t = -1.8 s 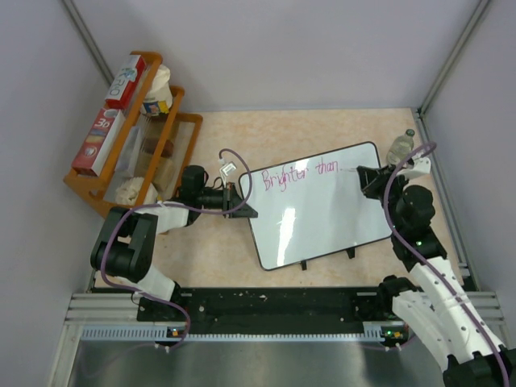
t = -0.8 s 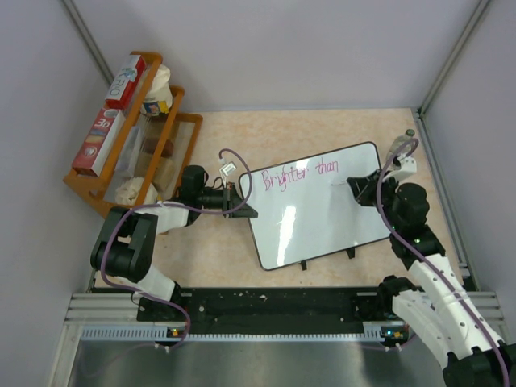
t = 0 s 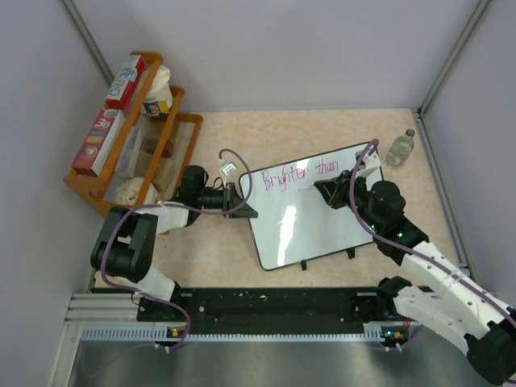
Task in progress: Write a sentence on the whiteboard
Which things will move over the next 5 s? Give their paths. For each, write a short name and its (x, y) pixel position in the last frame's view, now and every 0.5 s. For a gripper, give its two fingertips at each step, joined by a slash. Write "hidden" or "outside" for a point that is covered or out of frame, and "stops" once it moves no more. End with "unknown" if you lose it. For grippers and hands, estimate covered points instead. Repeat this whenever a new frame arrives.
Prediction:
white marker with pink ink: (314, 185) (292, 191) (283, 193) (284, 195) (286, 199) (289, 201) (289, 196) (288, 194) (288, 194) (289, 197) (287, 203)
robot's right gripper: (316, 181)/(318, 181) (290, 186)/(291, 185) (282, 189)/(284, 189) (284, 191)/(286, 191) (287, 196)/(289, 196) (290, 198)/(292, 197) (289, 192)/(291, 192) (288, 190)/(290, 190) (289, 191)/(290, 190) (289, 194)/(291, 194) (288, 198)/(290, 198)

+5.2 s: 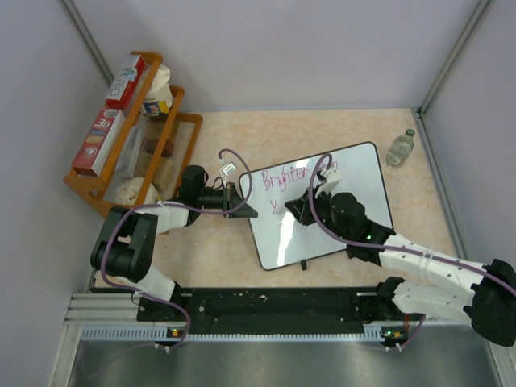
white marker with pink ink: (286, 206) (284, 210) (292, 198) (292, 198) (296, 195) (295, 194) (294, 193) (296, 197) (299, 195) (302, 188) (302, 189)
robot's right gripper: (287, 203)/(288, 202) (284, 206)/(285, 205) (292, 194)/(293, 194) (293, 193)/(295, 193) (297, 191)/(299, 191) (298, 185)/(300, 185) (294, 188)/(296, 188) (297, 194)/(298, 194) (300, 192)/(302, 192) (304, 184)/(305, 184) (303, 185)/(305, 185)

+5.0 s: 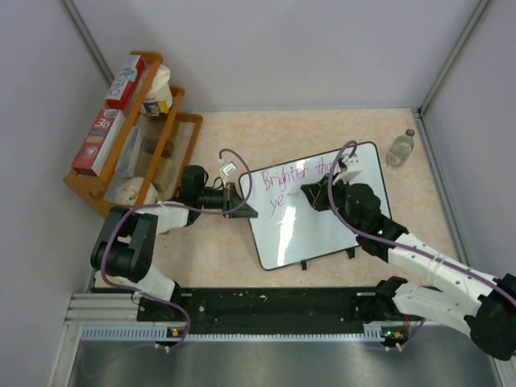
white marker with pink ink: (302, 189) (302, 191) (303, 191) (304, 190) (306, 189) (305, 189) (308, 188) (311, 185) (307, 184) (308, 188) (309, 192)
robot's right gripper: (303, 185)/(305, 185) (303, 188)/(304, 187) (305, 191)/(307, 191) (300, 192)/(301, 192) (307, 185)/(308, 185) (306, 186)/(307, 186) (313, 183)/(315, 183) (314, 182)/(315, 182) (309, 180)/(311, 180) (310, 182)/(311, 182) (311, 189)/(312, 189)

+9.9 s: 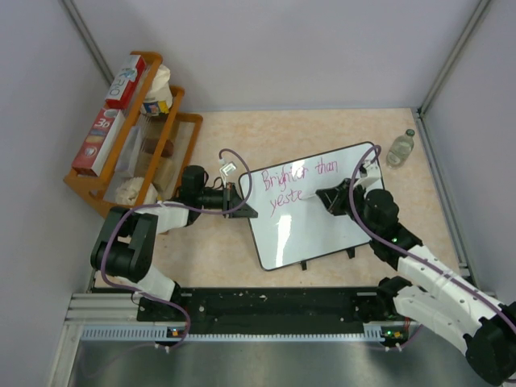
white marker with pink ink: (317, 194) (319, 192) (320, 184) (319, 184) (319, 186) (320, 191) (321, 192) (321, 189) (322, 185) stops
robot's right gripper: (319, 190)/(320, 190) (321, 188)/(323, 188) (322, 177)/(324, 177) (321, 177)/(323, 177) (321, 181)/(323, 181) (323, 187)/(325, 187) (323, 188)/(325, 188) (322, 184)/(324, 184) (324, 181)/(326, 181) stops

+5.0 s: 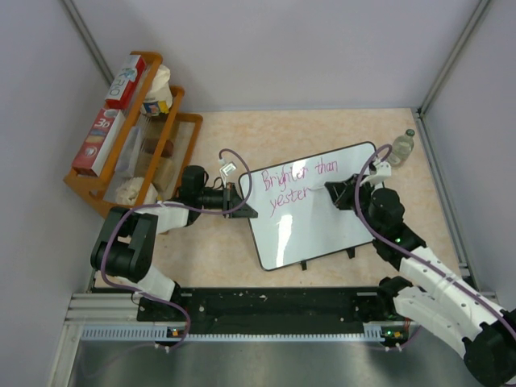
robot's right gripper: (328, 182)/(330, 182) (330, 181)/(332, 181) (329, 182)/(331, 182) (328, 185)/(329, 185) (329, 186)/(331, 186) (331, 184)/(332, 184) (332, 171)/(333, 171) (331, 172)/(333, 172) (331, 179)/(332, 179) (331, 183)/(332, 184) (332, 186)/(334, 186)

